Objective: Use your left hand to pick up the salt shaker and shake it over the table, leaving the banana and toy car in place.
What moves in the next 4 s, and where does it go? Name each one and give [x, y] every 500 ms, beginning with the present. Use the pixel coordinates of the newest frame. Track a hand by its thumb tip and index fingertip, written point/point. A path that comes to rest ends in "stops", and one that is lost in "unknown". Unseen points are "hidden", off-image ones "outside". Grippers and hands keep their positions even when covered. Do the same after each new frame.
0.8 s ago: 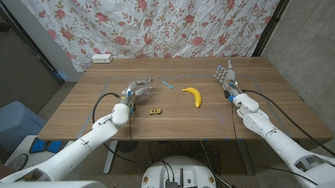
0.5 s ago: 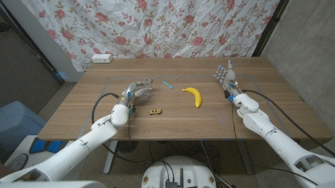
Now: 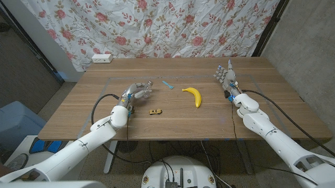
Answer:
left robot hand: [147, 91]/[148, 85] [147, 93]/[147, 87] [146, 95]/[146, 89] [146, 95]/[146, 88] [147, 94]/[147, 86] [147, 93]/[146, 84] [147, 91]/[144, 81] [148, 86]/[143, 78] [147, 81]/[142, 75]

